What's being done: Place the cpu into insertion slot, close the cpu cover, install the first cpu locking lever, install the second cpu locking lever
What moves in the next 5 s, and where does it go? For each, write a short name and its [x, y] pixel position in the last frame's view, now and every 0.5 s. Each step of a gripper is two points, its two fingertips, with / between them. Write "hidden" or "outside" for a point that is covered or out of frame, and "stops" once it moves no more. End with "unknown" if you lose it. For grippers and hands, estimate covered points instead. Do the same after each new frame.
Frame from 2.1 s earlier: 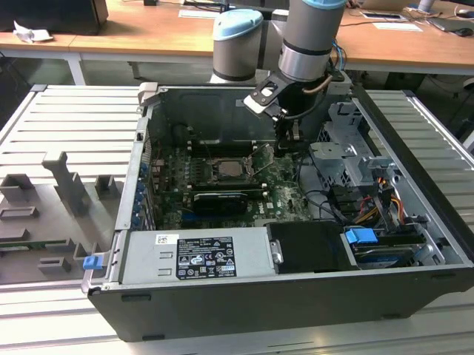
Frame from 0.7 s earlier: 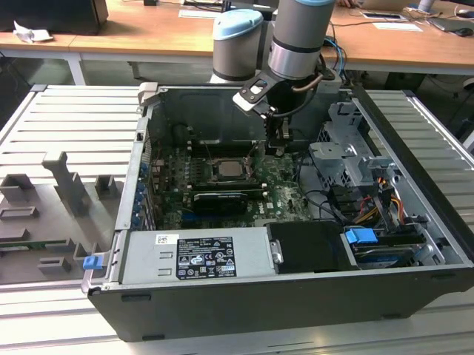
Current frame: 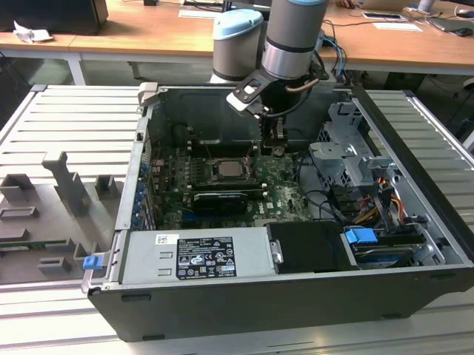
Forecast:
metal cpu socket cover: [251, 156] [249, 156] [247, 156] [245, 156] [243, 157] [241, 158] [239, 159] [237, 161] [235, 164] [233, 166] [231, 169]
gripper: [265, 155]/[265, 155] [261, 155]/[261, 155] [256, 156]/[256, 155] [252, 157]/[252, 157] [246, 160]/[246, 160] [244, 164]/[244, 164] [242, 164]/[242, 164] [239, 164]/[239, 164] [235, 167]/[235, 167] [227, 168]/[227, 168] [224, 170]/[224, 170]

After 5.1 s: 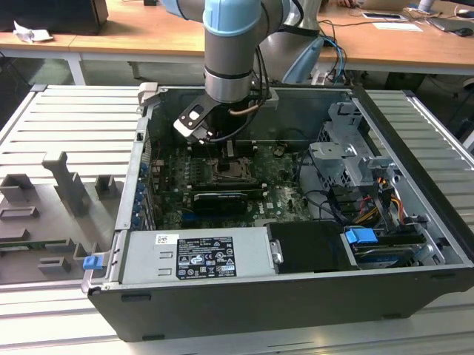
gripper: [224, 170]/[224, 170] [225, 170]/[225, 170] [225, 165]/[225, 165] [229, 165]/[229, 165] [232, 165]/[232, 165] [233, 165]/[233, 165] [234, 164]/[233, 164] [234, 163]/[234, 163] [234, 162]/[234, 162] stops

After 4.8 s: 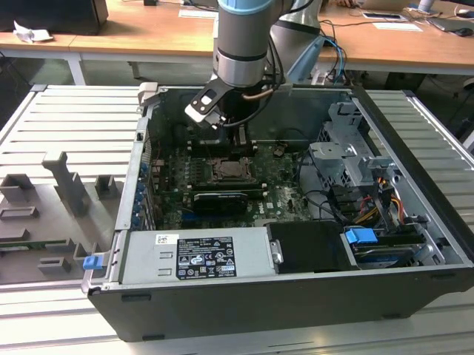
gripper: [234, 160]/[234, 160] [234, 156]/[234, 156] [235, 150]/[235, 150] [236, 145]/[236, 145] stops

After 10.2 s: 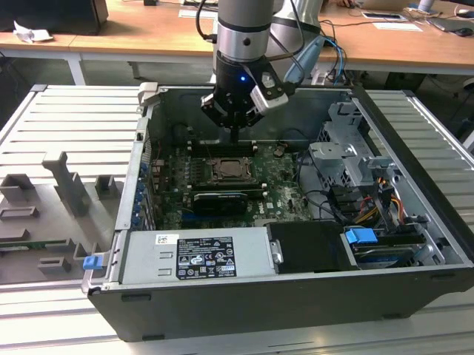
gripper: [233, 143]/[233, 143] [231, 143]/[231, 143] [229, 143]/[229, 143] [227, 143]/[227, 143] [222, 143]/[222, 143] [215, 144]/[215, 144] [207, 145]/[206, 145] [201, 146]/[200, 146] [197, 146]/[196, 146] stops

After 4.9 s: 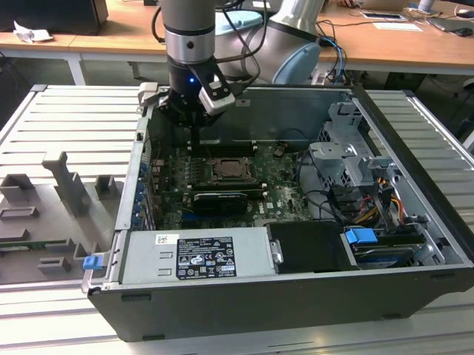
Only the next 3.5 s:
metal cpu locking lever: [208, 151] [208, 151] [210, 151] [214, 150] [217, 151] [219, 152] [222, 152] [225, 153]
gripper: [196, 143]/[195, 143] [197, 141]/[197, 141] [204, 141]/[203, 141] [212, 141]/[211, 141] [220, 142]/[219, 142] [220, 139]/[220, 139] [223, 143]/[222, 143] [224, 146]/[224, 146]

